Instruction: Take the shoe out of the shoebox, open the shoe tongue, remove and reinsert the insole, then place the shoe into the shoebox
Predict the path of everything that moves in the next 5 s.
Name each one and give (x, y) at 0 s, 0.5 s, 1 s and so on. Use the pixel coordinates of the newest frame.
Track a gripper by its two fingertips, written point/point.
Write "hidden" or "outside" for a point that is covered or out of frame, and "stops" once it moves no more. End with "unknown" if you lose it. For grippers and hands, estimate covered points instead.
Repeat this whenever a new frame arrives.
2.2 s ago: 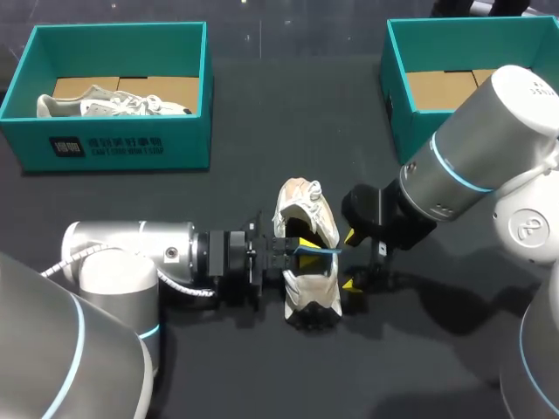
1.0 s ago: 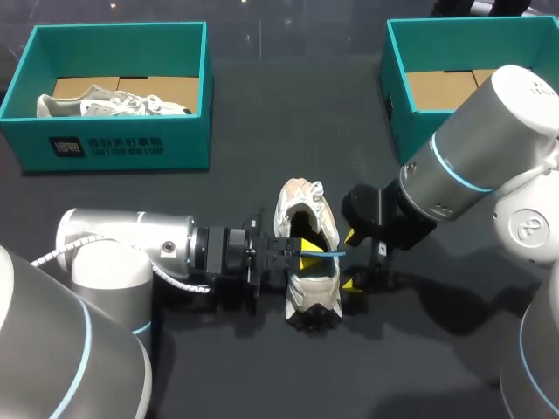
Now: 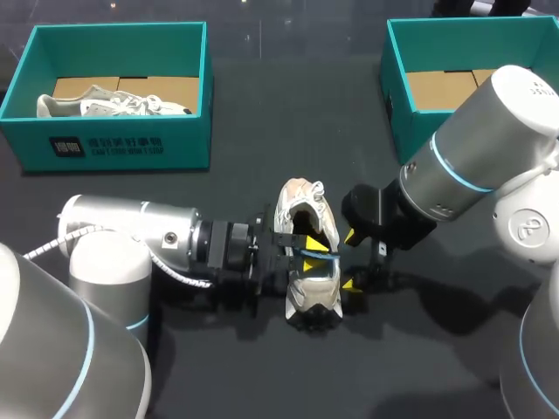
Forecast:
robot's left gripper: (327, 252)/(326, 262) (321, 252)/(321, 255) (327, 246)/(325, 260) (326, 255)/(324, 265) (323, 256)/(322, 259) (328, 243)/(324, 268) (322, 240)/(314, 267) (310, 244)/(300, 268) (278, 231)/(265, 254) (249, 222)/(237, 237) (230, 217)/(230, 217)
robot's right gripper: (347, 290)/(349, 249) (347, 290)/(349, 249) (347, 290)/(349, 249) (347, 290)/(349, 249) (347, 290)/(349, 249) (347, 290)/(349, 249) (351, 288)/(353, 248) (386, 283)/(389, 243) (416, 273)/(416, 234) stops

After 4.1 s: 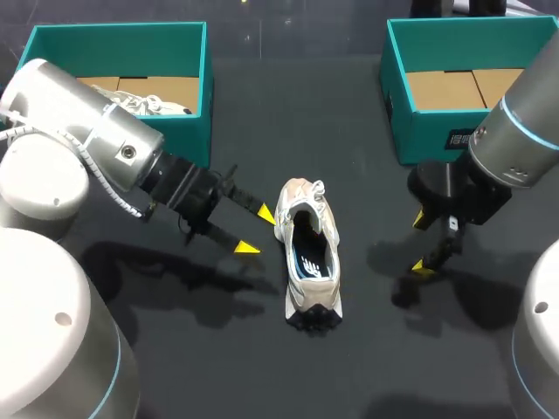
robot's left gripper: (273, 228)/(259, 251) (241, 223)/(233, 231) (230, 217)/(230, 217) (234, 221)/(233, 221) (265, 239)/(265, 239) (286, 234)/(286, 234) (293, 250)/(293, 250) (293, 263)/(293, 263) (296, 272)/(296, 272) (298, 281)/(298, 281) (306, 279)/(306, 279)
robot's right gripper: (417, 272)/(417, 233) (417, 273)/(417, 233) (417, 272)/(418, 233) (440, 262)/(441, 224) (445, 264)/(446, 226) stops

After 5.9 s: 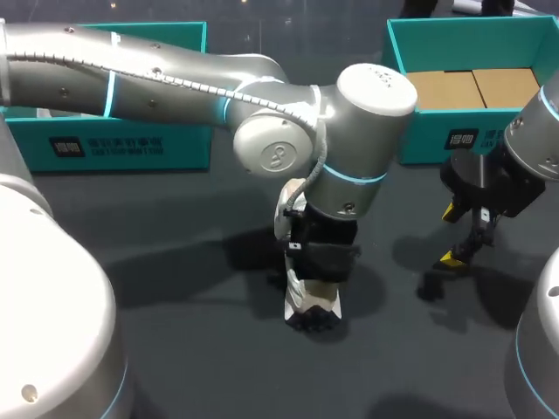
robot's left gripper: (302, 288)/(302, 288) (312, 282)/(312, 282) (303, 295)/(303, 295) (315, 282)/(315, 282) (298, 286)/(298, 286) (317, 280)/(317, 280) (312, 262)/(312, 262) (319, 258)/(310, 260) (324, 256)/(296, 262) (336, 252)/(287, 259) (340, 254)/(291, 260)

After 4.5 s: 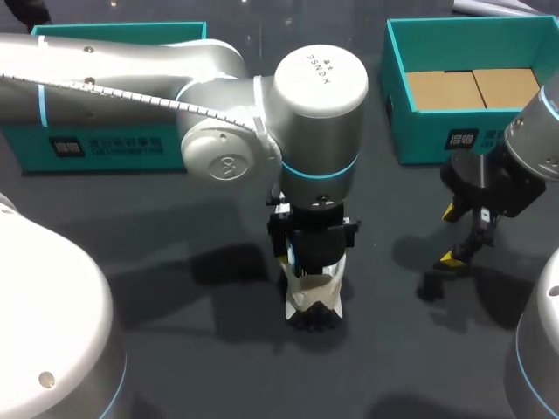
robot's left gripper: (336, 252)/(287, 259) (340, 254)/(291, 260) (339, 243)/(289, 251) (328, 218)/(298, 224) (308, 203)/(297, 205) (313, 230)/(304, 232) (311, 234)/(301, 235) (321, 239)/(307, 241) (317, 224)/(283, 239) (318, 214)/(272, 241) (319, 223)/(287, 263)

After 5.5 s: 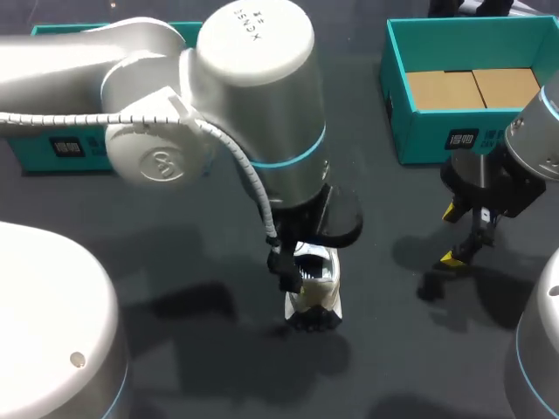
white and beige sneaker: (308, 253) (308, 253) (308, 253) (308, 253) (308, 253) (309, 251) (305, 228) (287, 175) (241, 119) (188, 79) (149, 54)
robot's left gripper: (312, 237)/(296, 286) (319, 261)/(316, 311) (309, 272)/(315, 321) (309, 283)/(316, 329) (315, 296)/(321, 331) (316, 310)/(318, 320) (316, 296)/(317, 306) (288, 237)/(288, 247) (242, 183)/(243, 192) (172, 130)/(173, 138) (147, 117)/(148, 125)

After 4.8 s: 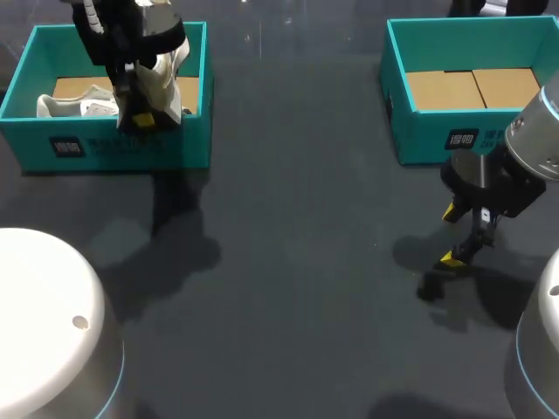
white and beige sneaker: (155, 58) (141, 46) (73, 16) (61, 10) (48, 5) (38, 2) (35, 1) (38, 0) (51, 0) (66, 0) (75, 0)
robot's left gripper: (147, 116)/(147, 124) (132, 107)/(133, 114) (57, 71)/(55, 78) (44, 58)/(42, 64) (16, 35)/(13, 42) (20, 13)/(18, 19) (14, 5)/(12, 10) (12, 1)/(7, 5) outside stops

